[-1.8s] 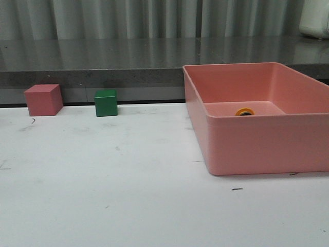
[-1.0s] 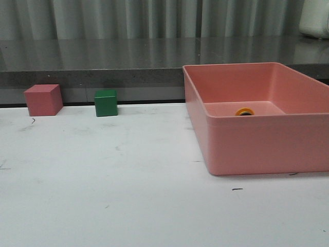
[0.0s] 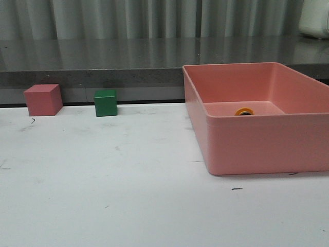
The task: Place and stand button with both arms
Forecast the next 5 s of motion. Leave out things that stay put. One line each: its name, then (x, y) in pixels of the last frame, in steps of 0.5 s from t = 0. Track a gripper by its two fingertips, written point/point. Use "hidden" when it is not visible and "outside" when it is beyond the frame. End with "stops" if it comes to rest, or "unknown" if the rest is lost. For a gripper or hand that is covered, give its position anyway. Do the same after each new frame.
robot's right gripper: outside outside outside outside outside outside (321, 13)/outside (253, 67)/(293, 69) (237, 97)/(274, 98) (232, 110)/(267, 110) (238, 118)/(274, 118)

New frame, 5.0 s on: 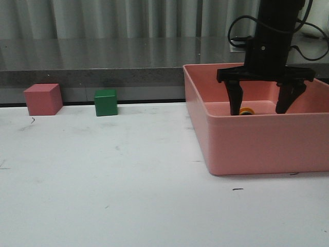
yellow-capped push button: (252, 125) (252, 125) (254, 124) (263, 93) (245, 64) (175, 62) (130, 98) (123, 129) (115, 137) (109, 143) (109, 144)
robot's right gripper: (238, 116)/(273, 117) (240, 134)/(275, 135) (247, 135)/(267, 135) (251, 103)/(272, 103) (248, 66)/(270, 66) (163, 69)/(187, 71) (109, 114)/(131, 115) (113, 139)/(134, 139) (95, 144)/(117, 147) (96, 154)/(118, 156) (89, 153)/(122, 156)

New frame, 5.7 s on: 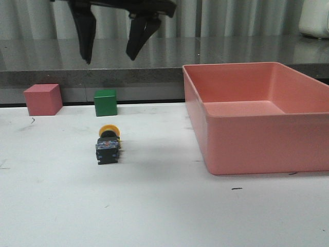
robot's left gripper: outside outside outside outside outside outside outside outside outside outside/(18, 41) (53, 81)/(87, 79)
robot's right gripper: (90, 57)/(126, 59) (183, 33)/(217, 34) outside outside outside outside stops

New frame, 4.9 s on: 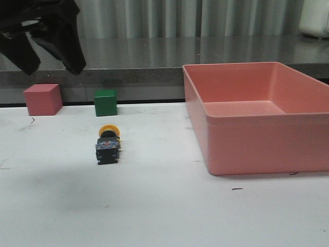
yellow-capped push button: (108, 145) (108, 145) (108, 145) (108, 145) (108, 144) (106, 142) (98, 122) (55, 91) (12, 82) hidden hidden
robot's left gripper: (41, 72)/(75, 72) (74, 100)/(108, 96) (77, 120)/(111, 118) (90, 135)/(121, 132) (95, 144)/(126, 142) (102, 144)/(119, 143) (104, 125)/(121, 125) (53, 77)/(72, 76) outside/(7, 68) outside outside/(18, 93)

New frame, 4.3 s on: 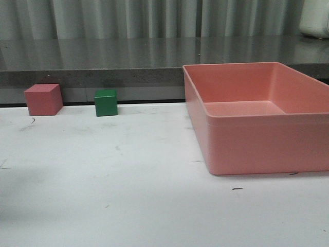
yellow-capped push button: hidden hidden hidden (42, 132) (43, 143) stops
robot's left gripper: outside outside/(2, 64) (23, 130)/(41, 130) (36, 133)/(53, 132) (35, 137)/(59, 136) (16, 113)/(47, 111) outside/(5, 75) outside outside outside outside

